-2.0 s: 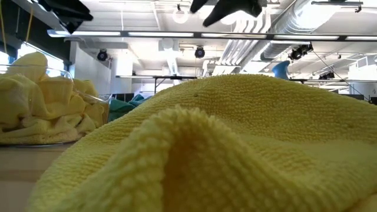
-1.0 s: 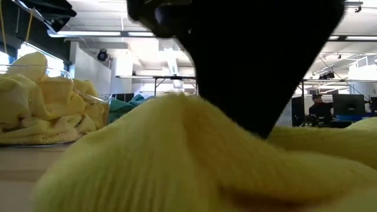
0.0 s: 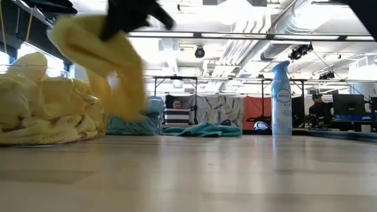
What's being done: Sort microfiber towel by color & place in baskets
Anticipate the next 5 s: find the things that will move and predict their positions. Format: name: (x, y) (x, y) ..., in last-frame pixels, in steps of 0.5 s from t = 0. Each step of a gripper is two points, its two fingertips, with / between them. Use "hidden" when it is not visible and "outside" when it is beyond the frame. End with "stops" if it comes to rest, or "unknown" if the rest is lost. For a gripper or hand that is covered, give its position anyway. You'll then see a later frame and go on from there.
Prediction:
yellow microfiber towel: (105, 64) (72, 40) (66, 62) (59, 65) (62, 75) (68, 82) (69, 76) (67, 67) (60, 73) stops
robot's left gripper: (77, 14)/(74, 9) (81, 7)/(78, 2) (82, 11)/(78, 6) (80, 30)/(78, 26) (54, 85)/(54, 85) (77, 115)/(77, 115) (80, 73)/(80, 73) (80, 52)/(80, 52) (46, 94)/(50, 93) (61, 65)/(68, 60) (54, 54)/(62, 48)
robot's right gripper: (106, 40)/(106, 40) (73, 28)/(73, 28) (55, 30)/(65, 38) (111, 14)/(124, 27) (212, 46)/(219, 49) (255, 83)/(262, 87) (278, 63)/(284, 70) (277, 63)/(281, 69) (274, 69)/(278, 73) (271, 71)/(276, 74) (271, 71)/(276, 74)

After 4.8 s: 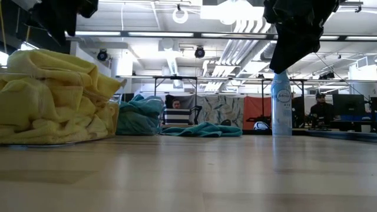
yellow microfiber towel: (61, 72) (60, 77) (59, 82) (61, 79) (61, 80) (63, 77) stops
teal microfiber towel: (202, 131) (202, 131) (202, 131) (202, 131) (202, 131) (202, 131) (202, 131) (202, 131) (203, 131) (183, 94) (156, 59)
robot's left gripper: (65, 45)/(73, 37) (35, 110)/(45, 109) (34, 106)/(47, 103) (65, 67)/(76, 63) (71, 112)/(80, 112) (80, 91)/(90, 89) (94, 57)/(99, 52) (96, 60)/(99, 57) (96, 63)/(99, 62) (98, 62)/(101, 61) (95, 57)/(97, 56)
robot's right gripper: (271, 71)/(276, 74) (271, 71)/(276, 74) (271, 71)/(276, 74) (272, 71)/(276, 74) (267, 69)/(272, 72) (253, 61)/(259, 65) (200, 65)/(208, 71) (192, 102)/(205, 104) (199, 137)/(213, 136) (207, 113)/(208, 113) (160, 41)/(160, 41)

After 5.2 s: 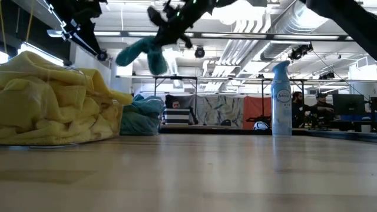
teal microfiber towel: (144, 55) (132, 88) (134, 94) (135, 95) (138, 100) (136, 98) (137, 102) stops
robot's left gripper: (96, 55)/(100, 53) (98, 53)/(101, 52) (106, 57)/(110, 55) (119, 87)/(126, 85) (118, 127)/(127, 127) (116, 96)/(126, 94) (133, 77)/(141, 73) (124, 116)/(132, 115) (123, 110)/(132, 109) (124, 74)/(131, 71) (131, 63)/(131, 63)
robot's right gripper: (153, 45)/(154, 45) (133, 83)/(135, 84) (137, 63)/(146, 73) (170, 49)/(179, 59) (197, 25)/(204, 33) (206, 27)/(213, 35) (205, 27)/(213, 35) (203, 26)/(210, 34) (204, 28)/(212, 35) (204, 31)/(213, 37) (188, 52)/(190, 53)

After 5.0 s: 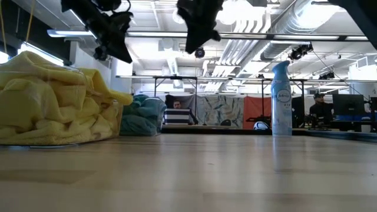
robot's left gripper: (131, 63)/(131, 63) (118, 48)/(118, 48) (118, 31)/(118, 31) (98, 24)/(98, 24) (89, 39)/(89, 39) (88, 45)/(88, 45) stops
robot's right gripper: (188, 52)/(190, 53) (178, 79)/(178, 79) (219, 79)/(219, 79) (242, 62)/(242, 62) (253, 70)/(253, 70) (269, 91)/(269, 91) (293, 104)/(293, 104) (305, 71)/(305, 71) (303, 48)/(303, 48) stops

